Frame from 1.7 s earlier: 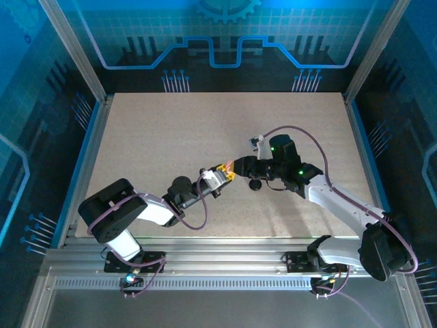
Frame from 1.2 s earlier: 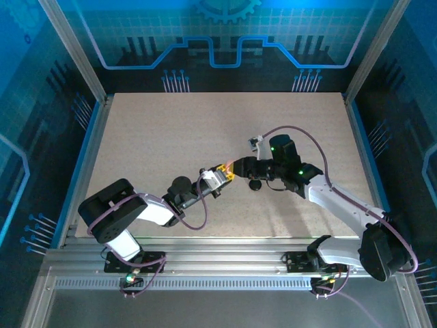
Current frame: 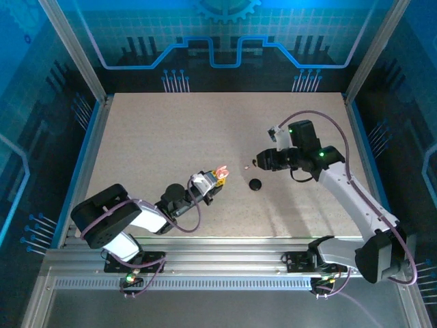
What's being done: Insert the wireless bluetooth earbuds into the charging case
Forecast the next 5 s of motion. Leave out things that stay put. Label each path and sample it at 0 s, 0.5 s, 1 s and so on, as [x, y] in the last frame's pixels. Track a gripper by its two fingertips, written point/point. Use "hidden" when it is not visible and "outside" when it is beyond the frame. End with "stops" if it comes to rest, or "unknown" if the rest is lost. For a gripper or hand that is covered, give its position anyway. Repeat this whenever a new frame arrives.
robot's right gripper: [257, 160]/[264, 159] [262, 158]/[268, 152] [258, 155]/[260, 146] [257, 158]/[256, 151] [255, 163]/[253, 155] [255, 167]/[252, 160] [249, 168]/[246, 161] [248, 170]/[245, 165] [248, 169]/[246, 166] [247, 168]/[246, 165] [242, 168]/[242, 165]

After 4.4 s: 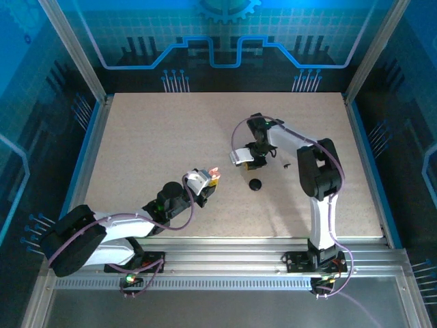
pink charging case: [214, 174] [214, 174] [218, 176] [223, 173] [224, 172] [226, 171] [229, 168] [231, 167] stops
pink earbud: [216, 176] [216, 176] [220, 177] [225, 174] [226, 173] [228, 172] [231, 169] [233, 168] stops
pink earbud: [246, 167] [242, 167] [242, 174] [245, 175] [248, 171] [250, 166] [243, 164] [239, 161] [235, 160] [233, 160] [231, 160]
robot's left gripper: [213, 176]/[216, 179] [213, 177]/[216, 180] [217, 178]/[219, 181] [222, 175]/[225, 178] [223, 174]/[226, 177] [225, 173]/[228, 176] [229, 169]/[232, 173] [230, 169]/[233, 172] [231, 168]/[233, 171] [231, 167]/[233, 170] [230, 164]/[233, 167]
robot's right gripper: [247, 168]/[246, 165] [242, 167]/[242, 164] [243, 175]/[244, 173] [246, 175]/[247, 173] [249, 173]/[251, 170] [252, 166]/[254, 165] [243, 164]/[245, 163] [240, 161]/[242, 160] [237, 159]/[239, 159] [234, 159]/[236, 158] [233, 158]/[235, 157]

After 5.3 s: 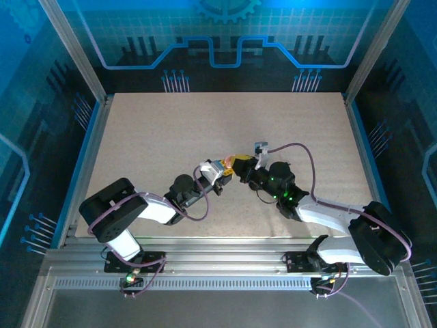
pink charging case: [229, 163] [229, 162] [230, 161] [231, 160] [232, 161] [232, 165] [233, 176] [234, 179] stops
pink earbud: [231, 165] [231, 164] [231, 163] [232, 163] [233, 163] [234, 168] [234, 179] [234, 182] hidden hidden hidden
pink earbud: [229, 160] [229, 160] [228, 160] [229, 159] [230, 161] [230, 165] [232, 175] [232, 178] hidden hidden hidden
robot's left gripper: [230, 164]/[233, 167] [231, 163]/[234, 166] [231, 163]/[234, 166] [232, 162]/[234, 165] [232, 163]/[235, 166] [232, 170]/[234, 173] [234, 180]/[236, 184] [235, 180]/[236, 185] [235, 180]/[236, 184] [232, 177]/[234, 181] [234, 180]/[235, 184]
robot's right gripper: [233, 158]/[235, 157] [232, 158]/[237, 156] [232, 158]/[240, 156] [231, 156]/[242, 154] [239, 148]/[251, 146] [251, 164]/[262, 150] [248, 189]/[250, 168] [242, 192]/[240, 173] [245, 192]/[242, 176] [249, 191]/[250, 177] [244, 182]/[245, 169]

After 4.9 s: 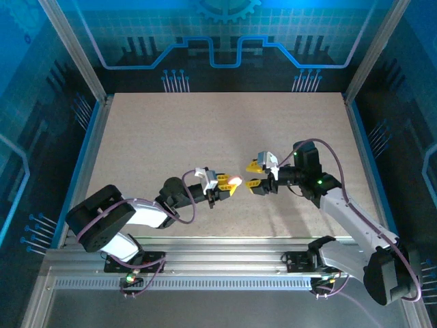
pink charging case: [234, 181] [223, 167] [217, 158] [209, 155] [201, 157] [200, 159] [198, 161] stops
robot's left gripper: [234, 180]/[235, 184] [223, 168]/[225, 170] [216, 157]/[219, 157] [209, 159]/[212, 158] [201, 158]/[204, 156] [198, 163]/[203, 160] [193, 165]/[200, 161] [186, 163]/[195, 158] [183, 172]/[193, 171] [177, 185]/[188, 184] [178, 186]/[188, 185]
robot's right gripper: [245, 183]/[247, 170] [244, 166]/[249, 155] [243, 163]/[251, 157] [248, 163]/[257, 159] [248, 164]/[258, 160] [247, 165]/[257, 161] [247, 165]/[257, 162] [248, 163]/[259, 160] [255, 167]/[269, 167] [255, 178]/[271, 177] [248, 182]/[265, 180]

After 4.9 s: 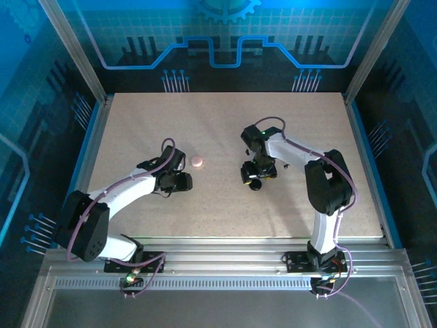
black charging case: [255, 184] [255, 184] [255, 179] [253, 168] [248, 166] [238, 171] [234, 162] [234, 162] [234, 163] [236, 169] [237, 175]
robot's left gripper: [177, 186]/[188, 185] [179, 188]/[189, 187] [184, 187]/[194, 187] [195, 162]/[204, 163] [200, 145]/[209, 147] [216, 154]/[224, 157] [222, 161]/[230, 163] [226, 165]/[233, 166] [228, 165]/[232, 165] [229, 169]/[231, 171] [233, 180]/[234, 183]
robot's right gripper: [249, 182]/[265, 179] [250, 188]/[263, 185] [250, 181]/[261, 179] [253, 164]/[262, 158] [245, 172]/[250, 160] [236, 177]/[237, 164] [230, 166]/[232, 154] [229, 166]/[231, 154] [228, 169]/[232, 152] [244, 176]/[249, 157] [246, 191]/[244, 173]

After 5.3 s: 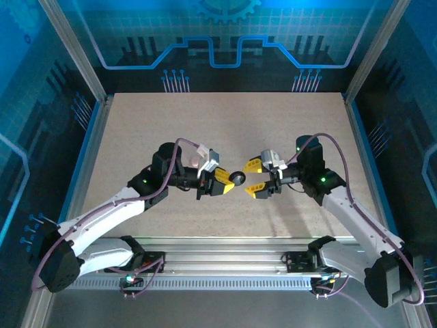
black charging case: [237, 178] [238, 178] [238, 174] [238, 182] [236, 187] [234, 189] [233, 189] [232, 186] [232, 183] [231, 180] [231, 178]
robot's left gripper: [233, 181]/[233, 184] [234, 181]/[234, 184] [231, 176]/[232, 189] [227, 182]/[228, 196] [230, 183]/[231, 197] [232, 187]/[232, 197] [232, 189]/[232, 194] [233, 188]/[233, 193] [233, 187]/[233, 191] [229, 183]/[229, 187] [231, 180]/[231, 184]
robot's right gripper: [246, 188]/[244, 171] [245, 183]/[242, 173] [242, 176]/[242, 172] [244, 179]/[244, 176] [240, 187]/[239, 184] [237, 188]/[236, 185] [236, 191]/[235, 181] [239, 191]/[240, 178] [245, 174]/[249, 162] [252, 172]/[260, 163] [250, 174]/[259, 167]

